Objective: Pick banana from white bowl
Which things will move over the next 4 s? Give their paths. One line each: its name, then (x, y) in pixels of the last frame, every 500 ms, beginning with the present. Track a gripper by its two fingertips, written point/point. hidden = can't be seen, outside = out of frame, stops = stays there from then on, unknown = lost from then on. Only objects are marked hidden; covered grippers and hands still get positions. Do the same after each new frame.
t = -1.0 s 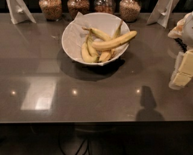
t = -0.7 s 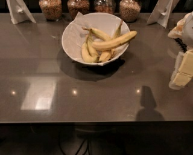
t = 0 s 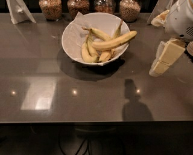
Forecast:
robot gripper: (153, 75)/(152, 23) (141, 64)/(141, 13) (132, 58)/(131, 12) (123, 54)/(122, 16) (116, 50)/(115, 26) (113, 48)/(112, 34) (112, 51)/(112, 37) (112, 52)/(111, 37) (112, 51)/(110, 40)

